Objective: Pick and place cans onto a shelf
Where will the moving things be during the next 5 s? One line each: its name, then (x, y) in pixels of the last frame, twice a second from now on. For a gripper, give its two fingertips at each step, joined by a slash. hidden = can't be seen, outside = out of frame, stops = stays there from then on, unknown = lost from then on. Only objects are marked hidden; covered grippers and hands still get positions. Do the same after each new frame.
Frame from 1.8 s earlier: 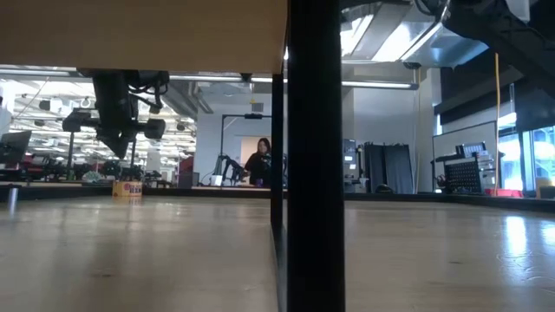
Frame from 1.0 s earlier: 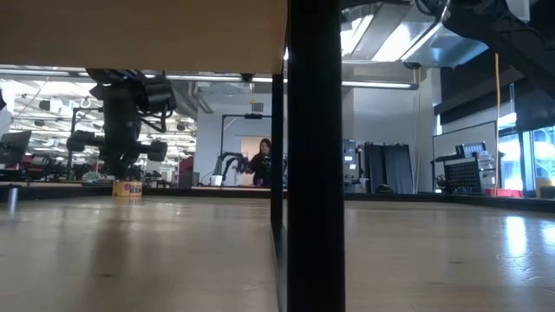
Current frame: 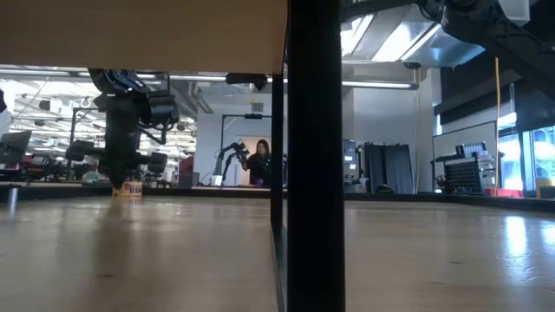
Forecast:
left gripper: (115, 188)/(120, 188) (118, 186)/(122, 186) (118, 183)/(127, 183) (116, 180)/(131, 181) (115, 183)/(127, 183) (116, 185)/(121, 185) (118, 184)/(123, 184) (119, 183)/(125, 183) (118, 182)/(126, 182) (119, 186)/(123, 186) (117, 185)/(121, 186)

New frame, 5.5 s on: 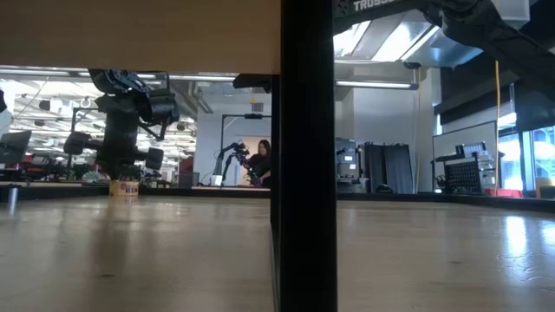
wooden shelf with black frame: (193, 94) (193, 94) (193, 94) (193, 94) (193, 94) (187, 95) (169, 98) (156, 100) stops
left gripper: (112, 181)/(117, 182) (110, 187)/(114, 188) (129, 189)/(134, 189) (127, 165)/(131, 164) (123, 153)/(128, 152) (118, 160)/(123, 160) (117, 164)/(121, 164) (120, 163)/(124, 162) (125, 165)/(129, 164) (130, 167)/(134, 166) (124, 175)/(135, 174)
right gripper: (235, 87)/(268, 93) (235, 87)/(268, 93) (235, 87)/(268, 93) (240, 83)/(256, 86) (239, 81)/(244, 82) (231, 82)/(237, 82) (230, 82)/(235, 82) (230, 83)/(235, 83) (231, 83)/(236, 83) (231, 84)/(237, 84) (228, 90)/(243, 92)

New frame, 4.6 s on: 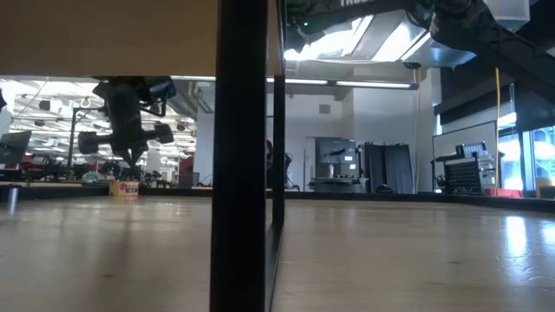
left gripper: (131, 167)/(135, 166) (123, 177)/(135, 176) (119, 180)/(134, 178) (119, 180)/(133, 178) (119, 180)/(131, 179) (121, 173)/(130, 173) (123, 166)/(130, 166) (123, 166)/(127, 166) (117, 175)/(122, 175) (116, 180)/(122, 180) (121, 181)/(129, 181)
right gripper: (232, 84)/(237, 84) (227, 91)/(244, 94) (225, 94)/(247, 98) (227, 96)/(248, 100) (229, 99)/(251, 103) stops

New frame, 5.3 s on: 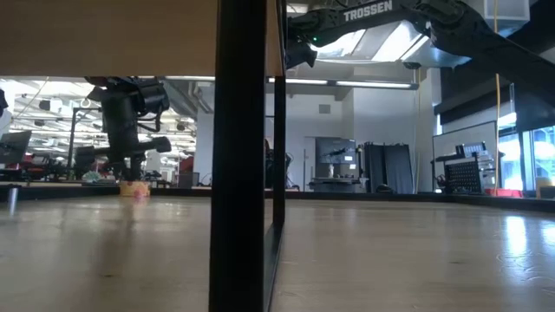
orange can: (134, 189) (159, 191) (183, 193) (193, 194) (193, 194) (193, 194) (193, 194) (193, 194) (191, 194) (194, 190) (199, 161)
left gripper: (127, 182)/(137, 181) (149, 183)/(159, 181) (171, 184)/(182, 182) (181, 185)/(192, 182) (172, 127)/(178, 125) (144, 101)/(149, 99) (129, 85)/(134, 84) (127, 81)/(132, 80) stops
right gripper: (230, 101)/(251, 105) (233, 104)/(253, 108) (236, 108)/(254, 111) (243, 118)/(259, 120) (238, 113)/(255, 115) (225, 121)/(244, 123) (211, 141)/(233, 144) (204, 171)/(225, 173) (201, 190)/(219, 189) (198, 195)/(213, 189) (199, 168)/(212, 161)

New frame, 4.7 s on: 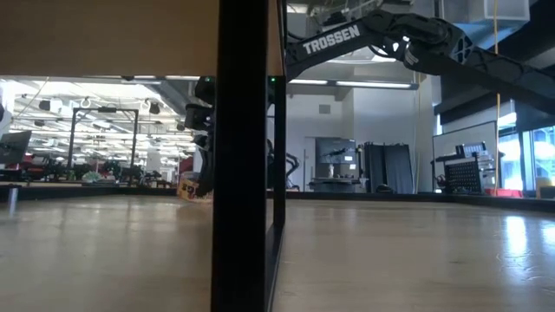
orange can: (197, 188) (201, 144) (205, 99) hidden hidden hidden (198, 95) (189, 90) (182, 83) hidden hidden
right gripper: (198, 195)/(210, 187) (199, 150)/(213, 143) (201, 105)/(216, 99) (200, 80)/(216, 77) (197, 70)/(214, 71) (195, 59)/(211, 64) (191, 84)/(214, 92) (185, 81)/(210, 89) (178, 74)/(203, 78) outside outside

